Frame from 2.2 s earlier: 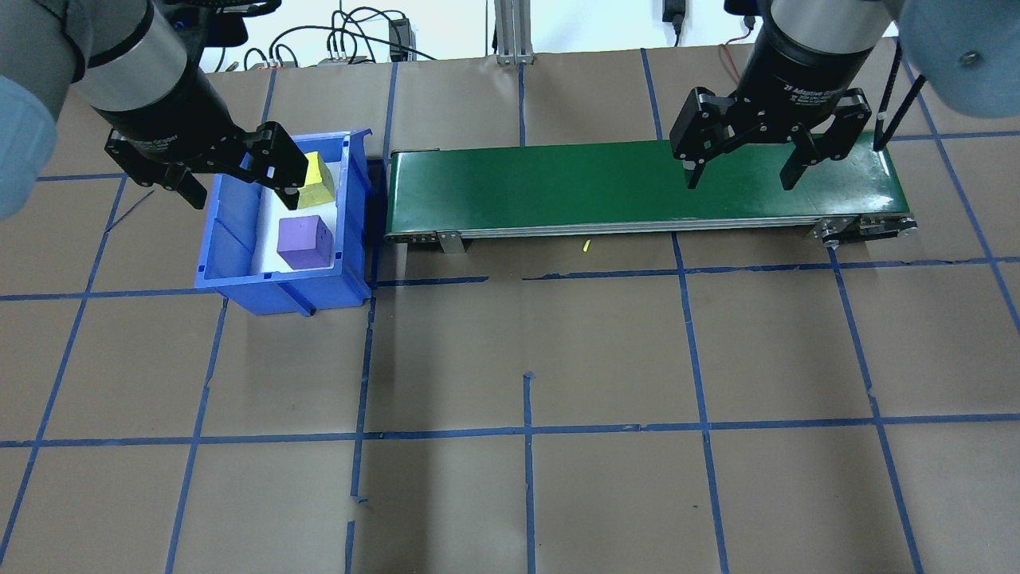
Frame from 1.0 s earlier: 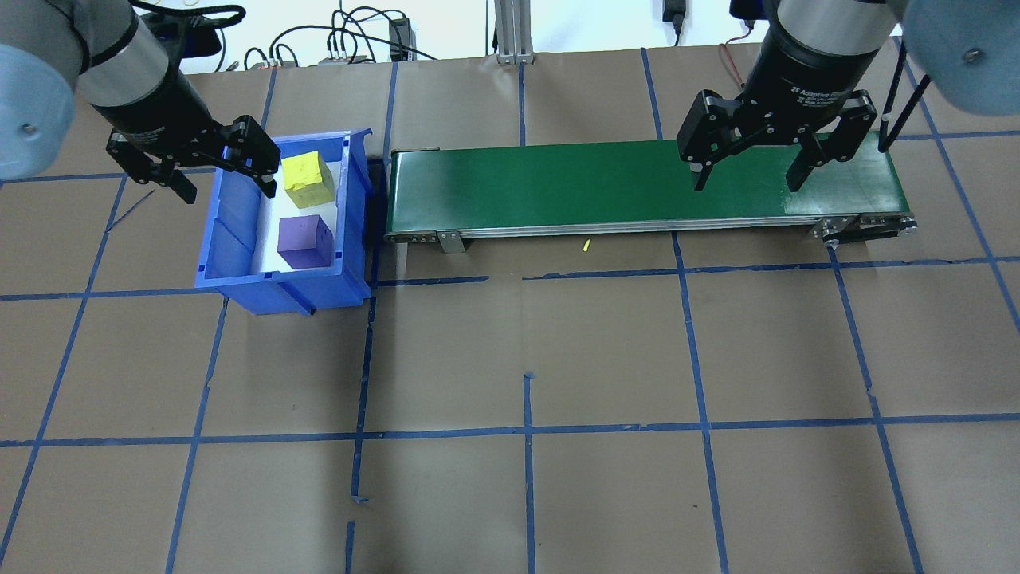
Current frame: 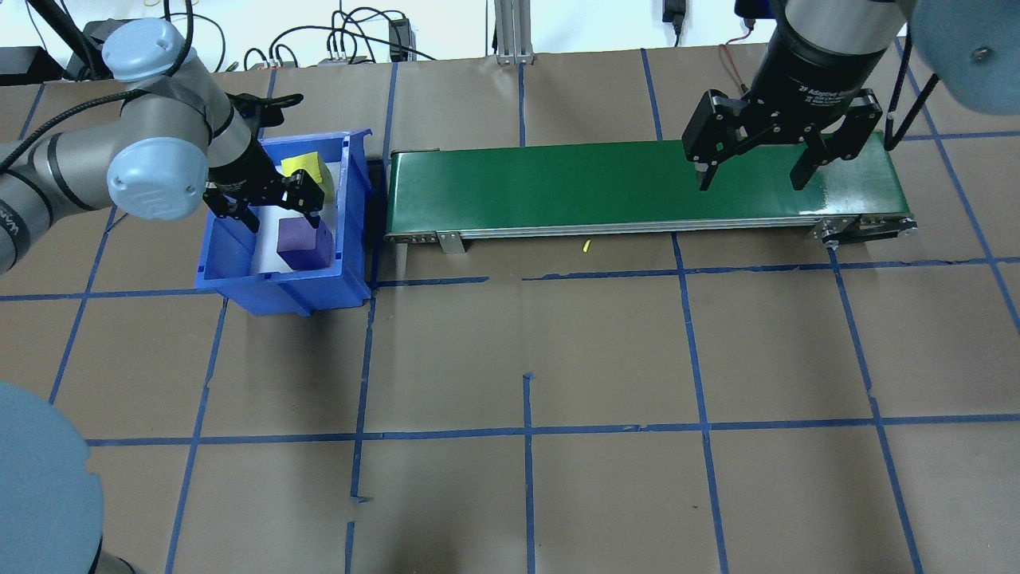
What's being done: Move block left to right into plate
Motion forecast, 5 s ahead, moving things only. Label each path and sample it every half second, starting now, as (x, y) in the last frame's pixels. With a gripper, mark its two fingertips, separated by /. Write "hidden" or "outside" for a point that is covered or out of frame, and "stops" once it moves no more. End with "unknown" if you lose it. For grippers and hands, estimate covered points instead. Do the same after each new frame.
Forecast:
purple block: (304, 241) (303, 240) (296, 226) (283, 200) (345, 142) (411, 154) (428, 165) (443, 168) (463, 165) (484, 164) (504, 163)
robot's left gripper: (259, 228)/(315, 224) (292, 251)/(315, 250) (293, 233)/(302, 232) (271, 172)/(281, 171) (342, 141)/(354, 140) (410, 157)/(424, 157) (399, 163)/(453, 164) (384, 155)/(442, 156) (302, 136)/(363, 133) (269, 128)/(326, 119) (276, 157)/(328, 145)
robot's right gripper: (703, 183)/(792, 183) (703, 184)/(791, 184) (703, 184)/(791, 185) (703, 185)/(791, 185) (703, 184)/(790, 185) (695, 180)/(782, 182) (693, 179)/(780, 182) (693, 180)/(780, 182) (692, 178)/(778, 181) (672, 155)/(749, 157) (635, 130)/(699, 134)

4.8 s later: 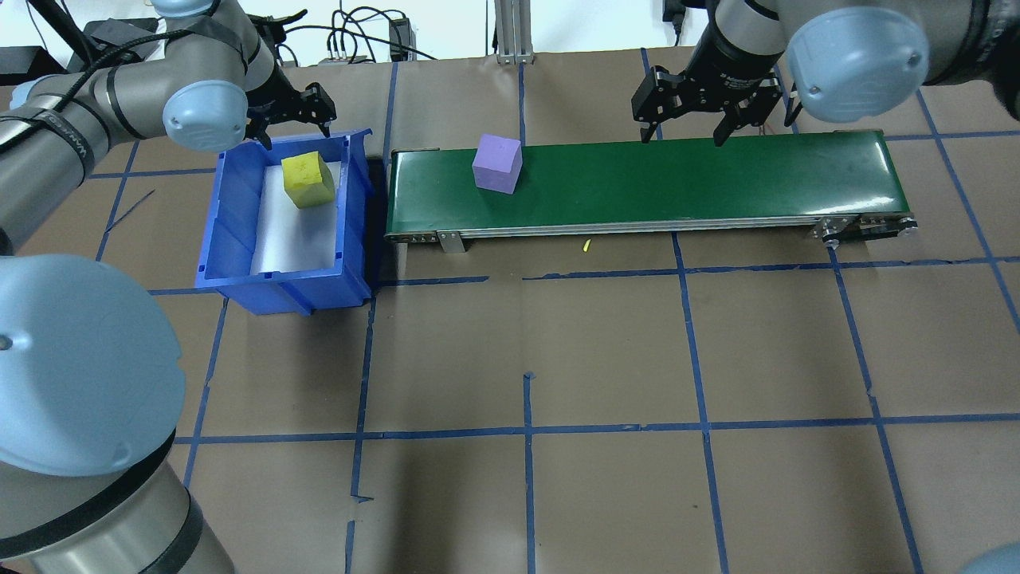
purple block: (497, 163) (519, 163) (539, 161) (558, 161) (579, 160) (600, 159) (620, 159) (656, 155) (718, 147) (919, 173) hidden
yellow block: (308, 180) (308, 180) (296, 165) (284, 146) (337, 156) (402, 168) (425, 172) (440, 173) (461, 172) (481, 171) (501, 171)
robot's left gripper: (272, 145)/(326, 134) (296, 176)/(322, 170) (292, 166)/(308, 163) (267, 134)/(284, 132) (326, 147)/(344, 145) (401, 162)/(419, 161) (398, 162)/(451, 159) (394, 155)/(450, 151) (326, 136)/(394, 134) (226, 157)/(305, 154) (205, 188)/(289, 185)
robot's right gripper: (645, 137)/(713, 141) (620, 121)/(679, 127) (604, 120)/(658, 130) (602, 126)/(655, 138) (602, 127)/(656, 141) (601, 126)/(655, 142) (600, 129)/(653, 146) (618, 143)/(656, 153) (683, 155)/(707, 157) (890, 144)/(916, 135) outside

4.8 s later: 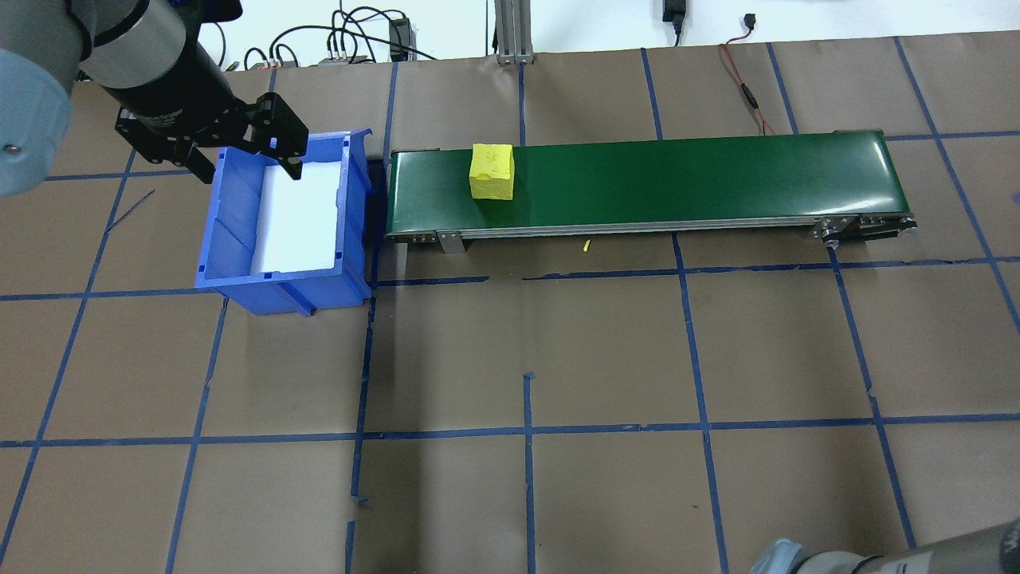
yellow block: (492, 171) (517, 170) (538, 169) (560, 168) (582, 167) (596, 167) (622, 166) (646, 164) (666, 164) (687, 164) (726, 164)
robot's right gripper: outside outside outside outside (906, 189)/(963, 167) (743, 150)/(802, 154) (684, 137)/(738, 158) (670, 147)/(721, 170) (668, 148)/(717, 170) (667, 150)/(715, 172) (710, 175)/(728, 176)

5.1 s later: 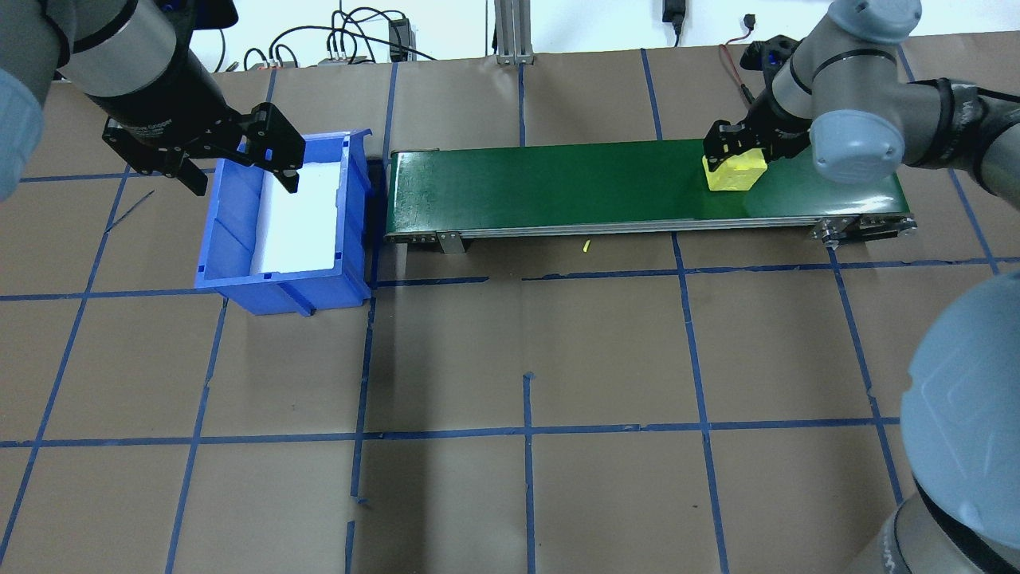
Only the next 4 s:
yellow block: (735, 164) (895, 206) hidden hidden hidden hidden hidden hidden hidden
robot's right gripper: (723, 170)/(742, 170) (872, 192)/(893, 186) outside outside outside outside outside (887, 228)/(939, 199) (807, 210)/(882, 193)

